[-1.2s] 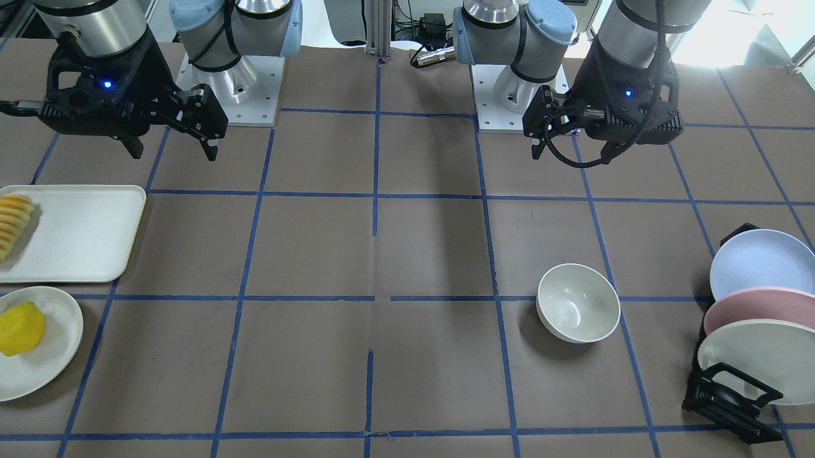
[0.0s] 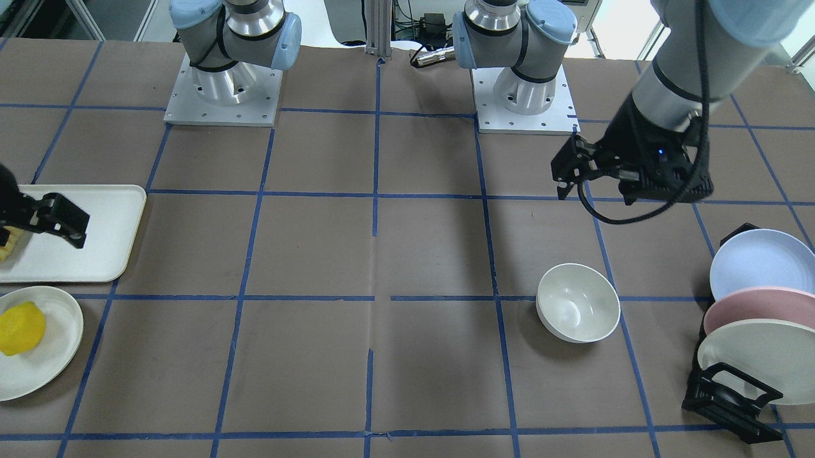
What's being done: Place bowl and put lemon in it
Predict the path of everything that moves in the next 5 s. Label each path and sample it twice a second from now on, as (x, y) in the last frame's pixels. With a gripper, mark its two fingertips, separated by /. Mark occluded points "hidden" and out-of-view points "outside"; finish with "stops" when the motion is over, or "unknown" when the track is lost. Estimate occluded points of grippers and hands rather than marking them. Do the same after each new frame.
white bowl: (578, 303) (578, 303) (578, 303) (578, 303) (578, 303) (560, 299) (527, 295) (441, 292) (375, 291) stops
yellow lemon: (20, 328) (20, 328) (14, 324) (8, 320) (1, 315) (2, 286) (16, 256) (82, 243) (153, 239) (235, 261) (317, 283)
robot's left gripper: (623, 201)/(562, 196) (666, 291)/(614, 287) (649, 319)/(605, 316) (635, 312)/(593, 309) (623, 310)/(592, 308) (598, 307)/(598, 307) (560, 297)/(560, 297) (452, 290)/(452, 290) (409, 292)/(409, 292) (432, 298)/(407, 298) (512, 252)/(458, 249)
robot's right gripper: (80, 243)/(9, 241) (26, 311)/outside (35, 329)/outside (39, 330)/(1, 341) (16, 323)/outside (4, 291)/outside (24, 260)/outside (94, 239)/(47, 240) (182, 234)/(137, 232) (250, 247)/(210, 243) (336, 279)/(299, 274)

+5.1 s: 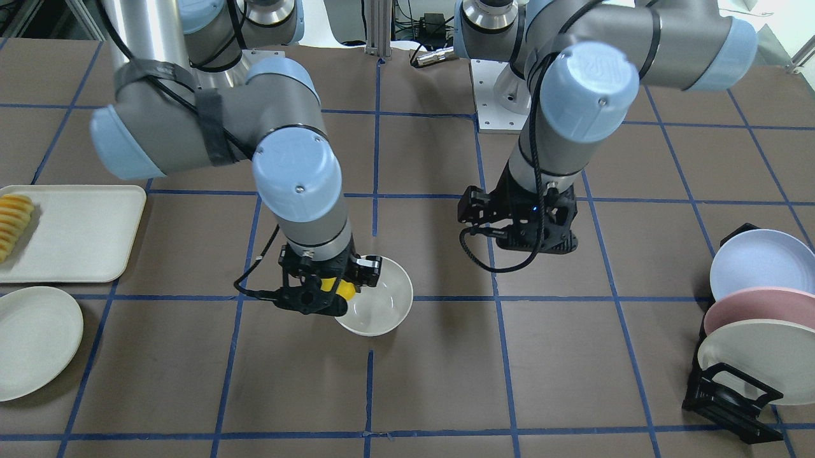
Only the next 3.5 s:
yellow lemon: (337, 289) (355, 293) (371, 298) stops
robot's left gripper: (529, 237)/(473, 232) (573, 190)/(513, 184) (587, 177)/(526, 172) (594, 170)/(533, 166) stops
robot's right gripper: (355, 285)/(320, 280) (389, 296)/(356, 294) (392, 298)/(356, 297) (377, 261)/(325, 262) (276, 210)/(213, 212) (243, 171)/(177, 174) (242, 165)/(176, 167) (241, 165)/(175, 167)

